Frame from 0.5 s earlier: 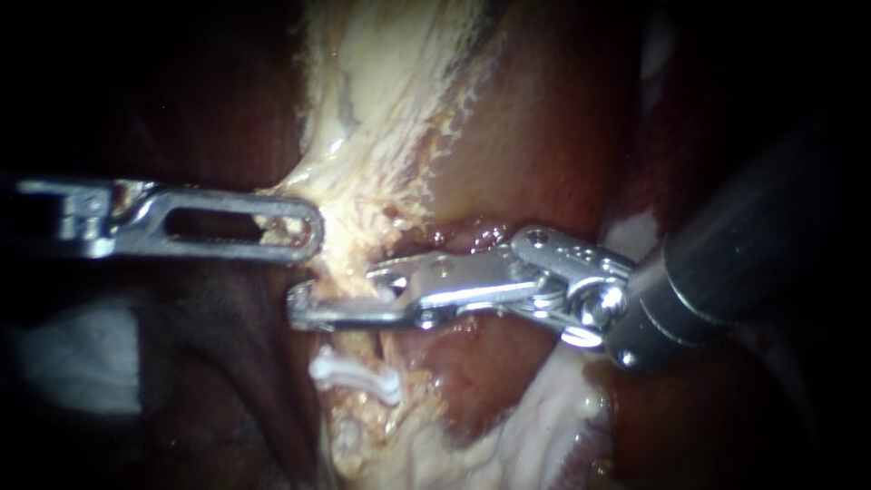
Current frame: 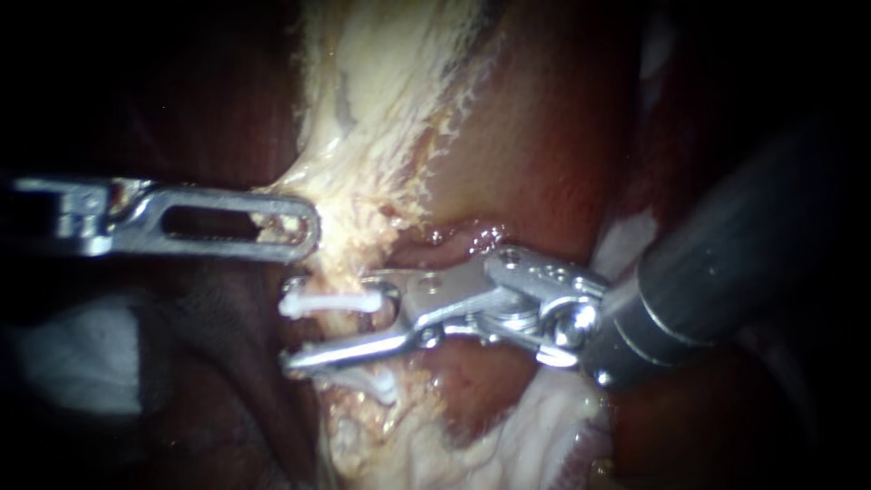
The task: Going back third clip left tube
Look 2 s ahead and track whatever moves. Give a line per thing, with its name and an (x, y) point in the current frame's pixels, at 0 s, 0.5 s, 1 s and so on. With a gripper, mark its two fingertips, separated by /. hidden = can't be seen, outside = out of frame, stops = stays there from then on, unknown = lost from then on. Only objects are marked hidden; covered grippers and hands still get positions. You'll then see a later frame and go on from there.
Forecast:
right gripper: (286, 286)/(284, 363) (280, 276)/(278, 367) (333, 264)/(331, 358) (458, 257)/(467, 357) (521, 250)/(535, 355)

